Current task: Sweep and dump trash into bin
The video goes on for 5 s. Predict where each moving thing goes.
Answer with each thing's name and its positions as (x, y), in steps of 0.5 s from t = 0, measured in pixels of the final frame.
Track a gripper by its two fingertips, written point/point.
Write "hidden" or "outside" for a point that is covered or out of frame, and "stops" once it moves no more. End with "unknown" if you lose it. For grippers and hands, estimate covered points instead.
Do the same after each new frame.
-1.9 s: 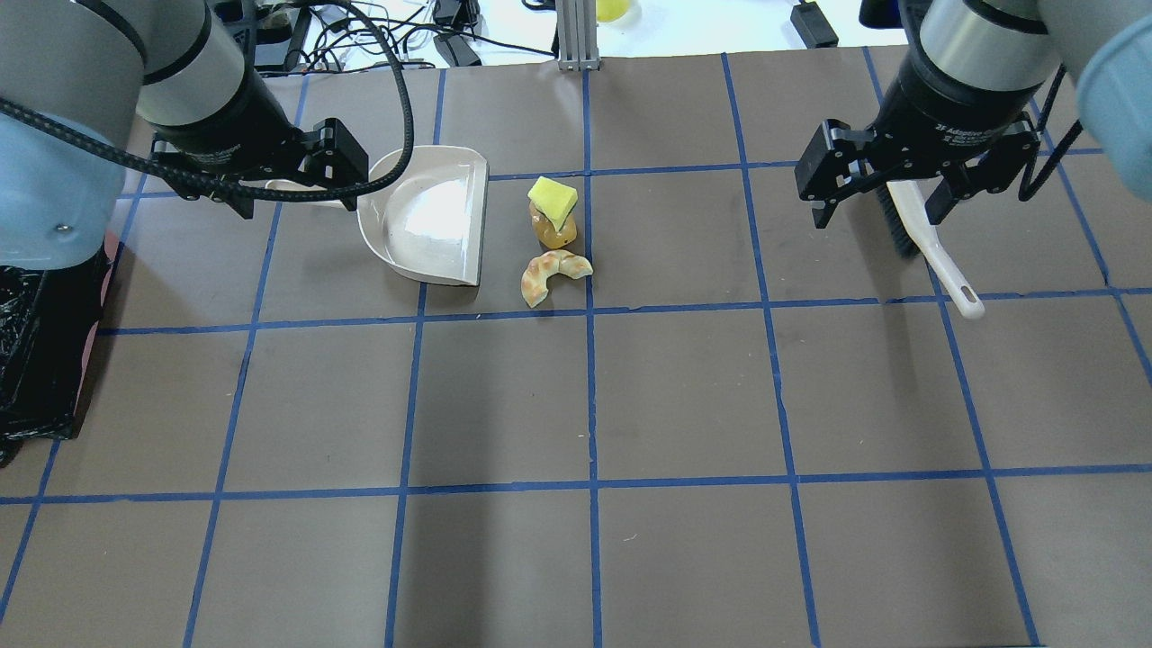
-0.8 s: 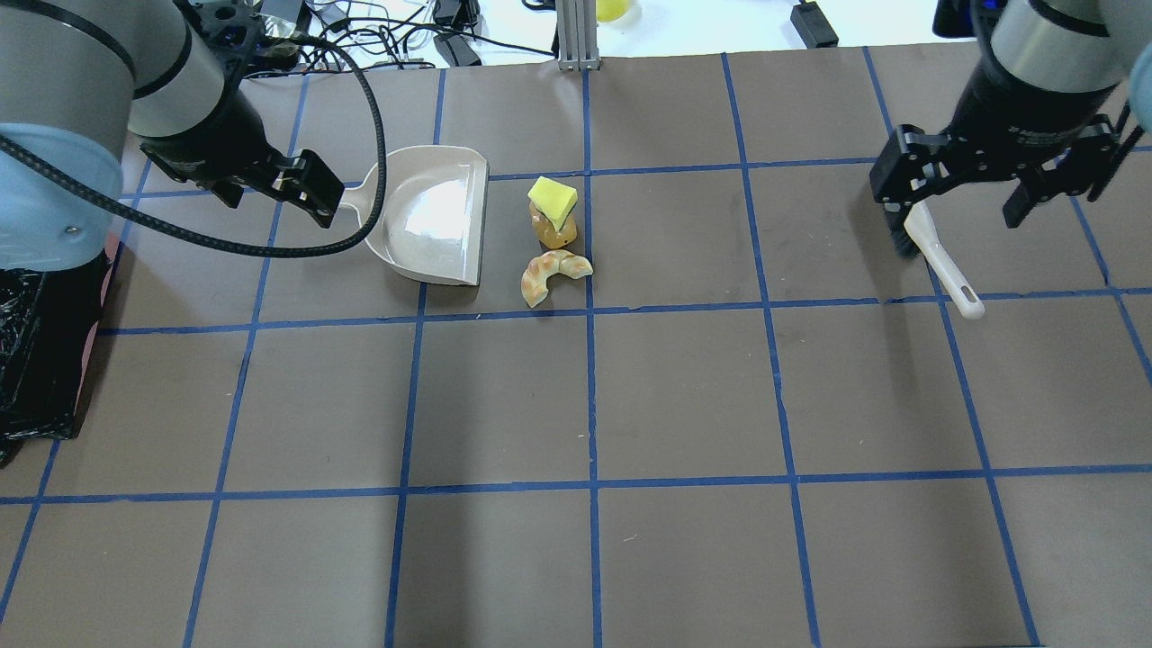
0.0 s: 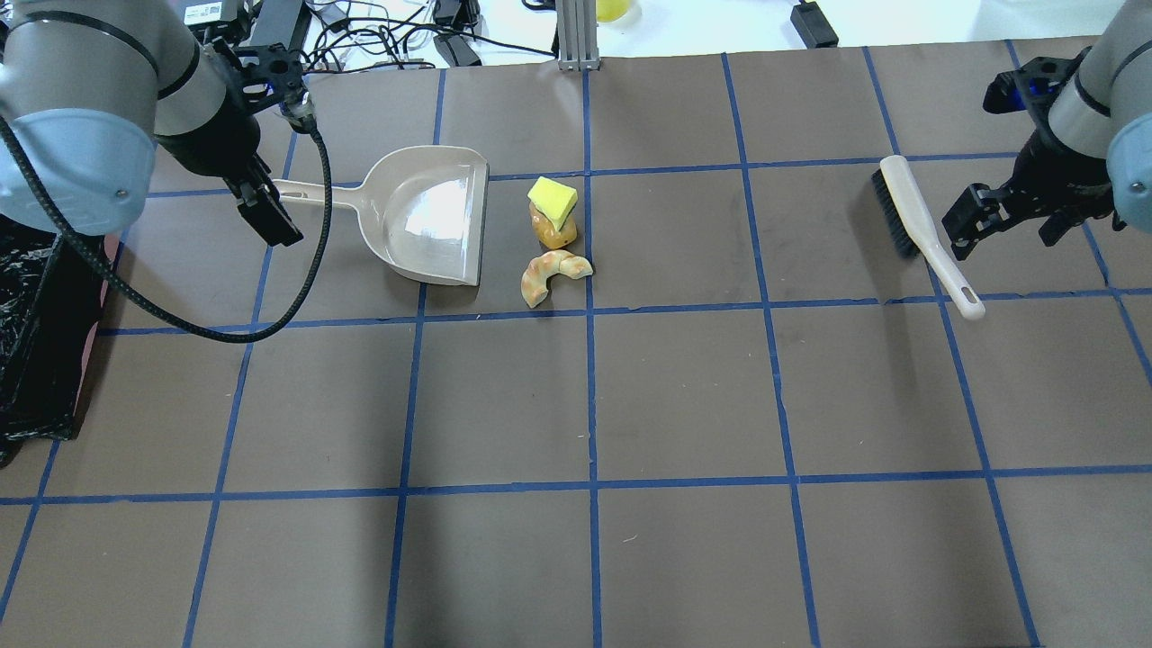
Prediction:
white hand brush with black bristles: (922, 229) (922, 229) (922, 229) (922, 229) (922, 229) (922, 229) (918, 226) (887, 209) (798, 197) (712, 226) (650, 258)
robot's left gripper: (266, 180)/(296, 240) (294, 168)/(302, 231) (327, 143)/(327, 202) (337, 127)/(328, 182) (319, 147)/(310, 198) (319, 171)/(315, 220) (321, 174)/(317, 224) (319, 175)/(315, 222) (313, 182)/(310, 227) (317, 200)/(315, 221) (320, 199)/(319, 217)
robot's right gripper: (959, 252)/(1041, 240) (942, 258)/(1013, 241) (930, 272)/(997, 258) (943, 288)/(1008, 278) (936, 293)/(1000, 285) (933, 294)/(973, 289) (943, 292)/(962, 289) (916, 276)/(934, 273) (801, 259)/(820, 260) (696, 282)/(715, 286) (629, 317)/(648, 322)

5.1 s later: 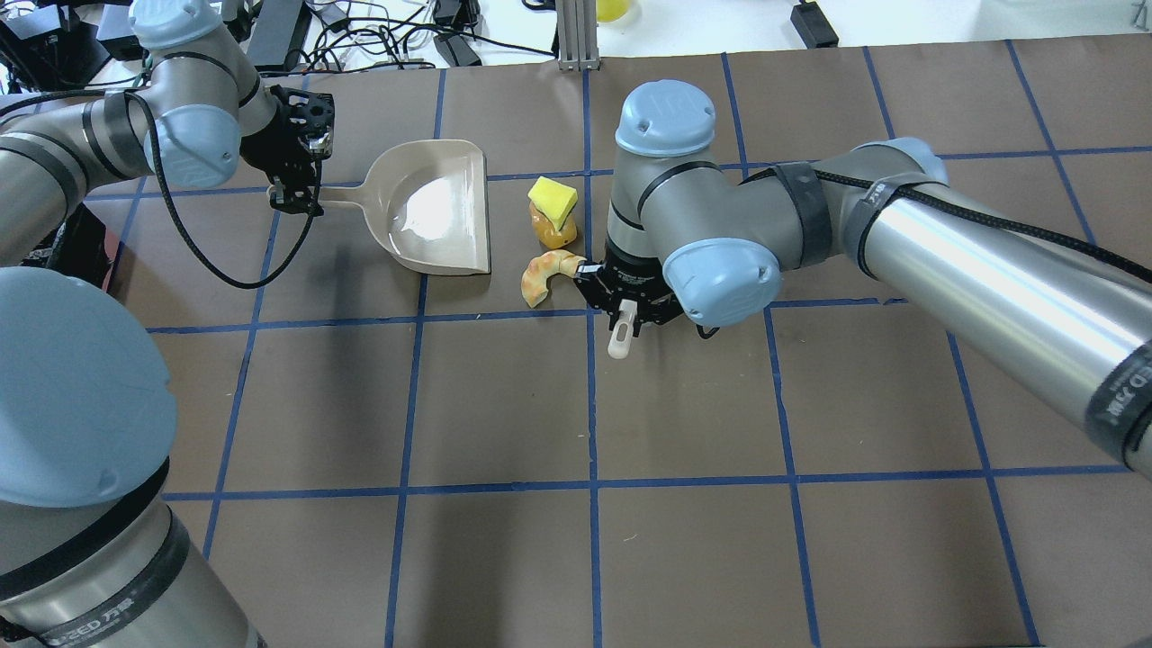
white hand brush with black bristles: (635, 266) (609, 283) (569, 262) (517, 249) (458, 250) (445, 243) (471, 260) (504, 284) (498, 282) (489, 278) (457, 258)
yellow and green sponge: (553, 198) (553, 198) hidden hidden hidden hidden hidden (416, 183) (416, 182) (416, 180) hidden
golden bread roll: (554, 223) (553, 223) (547, 221) hidden hidden hidden hidden (427, 205) (426, 204) (425, 203) hidden
robot's right gripper: (617, 326)/(636, 331) (590, 346)/(609, 350) (551, 321)/(570, 325) (503, 306)/(521, 310) (442, 305)/(460, 308) (424, 304)/(443, 307) (441, 304)/(462, 307) (481, 350)/(500, 354) (483, 354)/(501, 359) (459, 336)/(477, 342) (417, 314)/(434, 322)

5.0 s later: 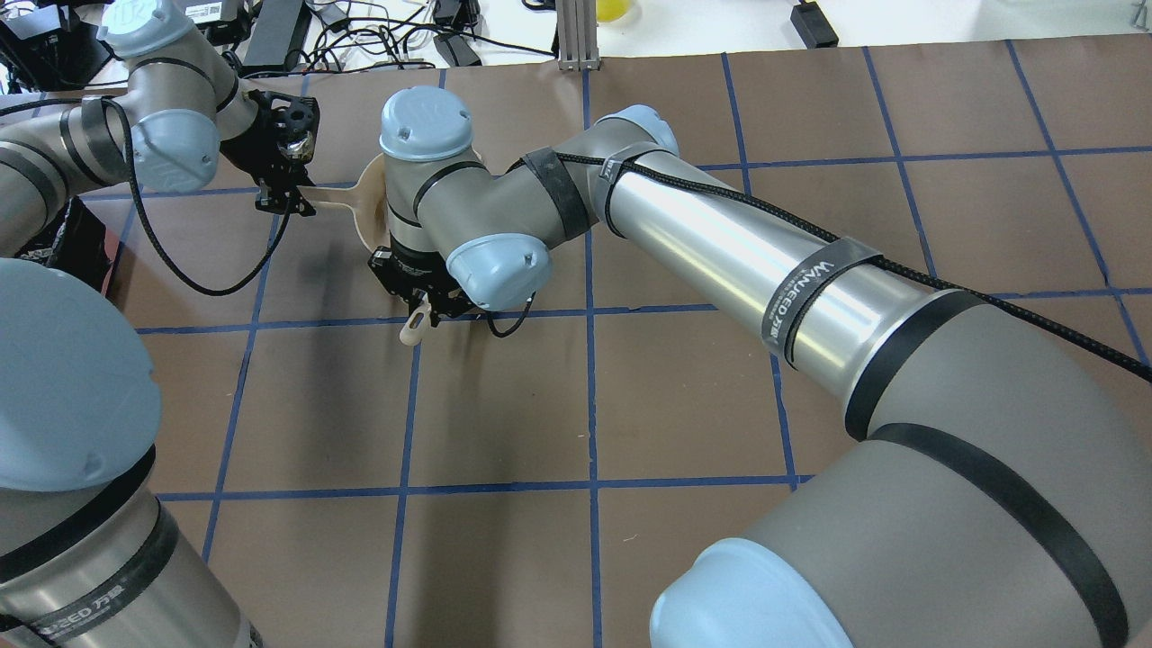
beige dustpan: (401, 212) (359, 208) (316, 203) (252, 200) (125, 205) (43, 232) hidden hidden hidden hidden hidden
white hand brush with black bristles: (455, 259) (538, 229) (620, 199) (719, 176) (860, 175) (914, 177) (915, 189) (916, 201) (914, 215) (927, 222) (931, 229)
yellow and green sponge: hidden hidden hidden (265, 161) (144, 161) (56, 182) hidden hidden hidden hidden (2, 293)
golden bread roll: hidden hidden hidden (266, 191) (136, 195) (45, 218) hidden hidden hidden hidden (29, 293)
curved croissant: hidden hidden hidden (283, 230) (149, 239) (54, 266) hidden hidden hidden hidden hidden
robot's left gripper: (315, 198)/(312, 216) (305, 197)/(302, 215) (269, 194)/(266, 212) (154, 187)/(148, 207) (21, 177)/(10, 198) outside outside outside outside outside outside
robot's right gripper: (418, 315)/(435, 322) (402, 296)/(420, 304) (496, 266)/(516, 274) (704, 240)/(726, 245) (859, 242)/(881, 245) (927, 243)/(947, 243) (924, 258)/(942, 258) (930, 263)/(949, 263) (929, 276)/(948, 276) (941, 283)/(961, 282) (927, 277)/(986, 277)

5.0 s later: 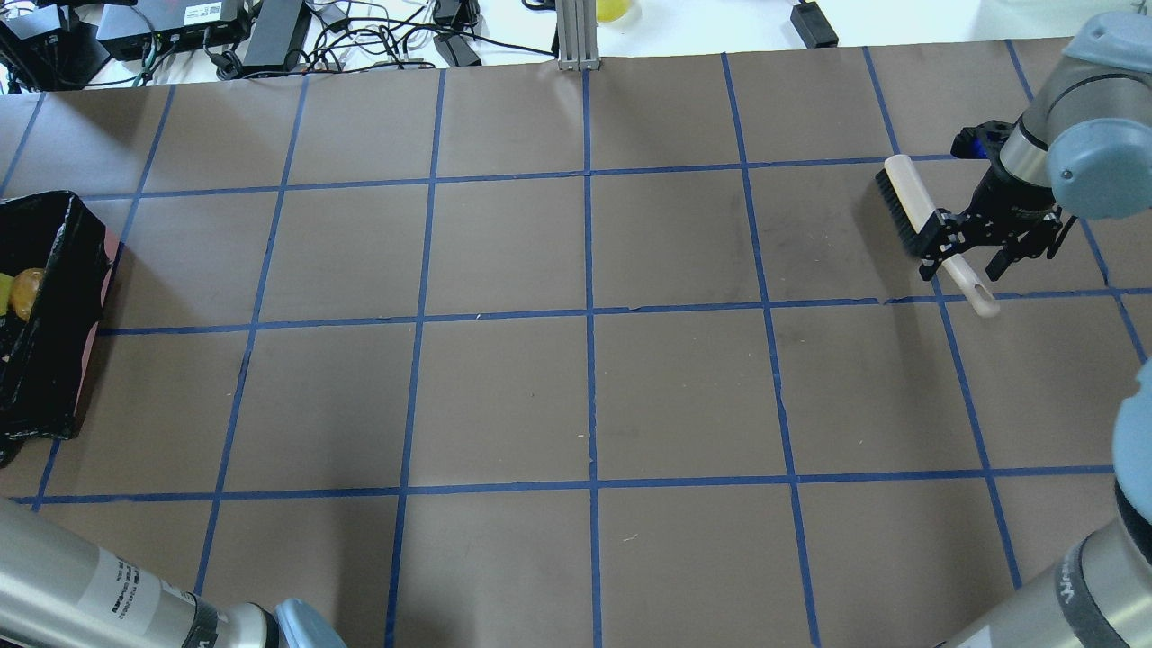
beige dustpan: hidden hidden (76, 211) (199, 181) (320, 171) (375, 180) (392, 196) (396, 204) stops
robot's left gripper: outside outside outside (50, 146)/(41, 165) (222, 152)/(216, 170) (282, 158)/(278, 176) (303, 175)/(298, 193) (309, 184)/(304, 202) (310, 165)/(304, 197) (327, 134)/(326, 181) (316, 145)/(336, 191)
robot's right gripper: (927, 277)/(986, 277) (931, 268)/(998, 267) (947, 245)/(1018, 243) (977, 191)/(1063, 186) (939, 135)/(1034, 133) (887, 134)/(980, 129) (847, 152)/(941, 151) (836, 162)/(932, 161) (838, 165)/(935, 164) stops

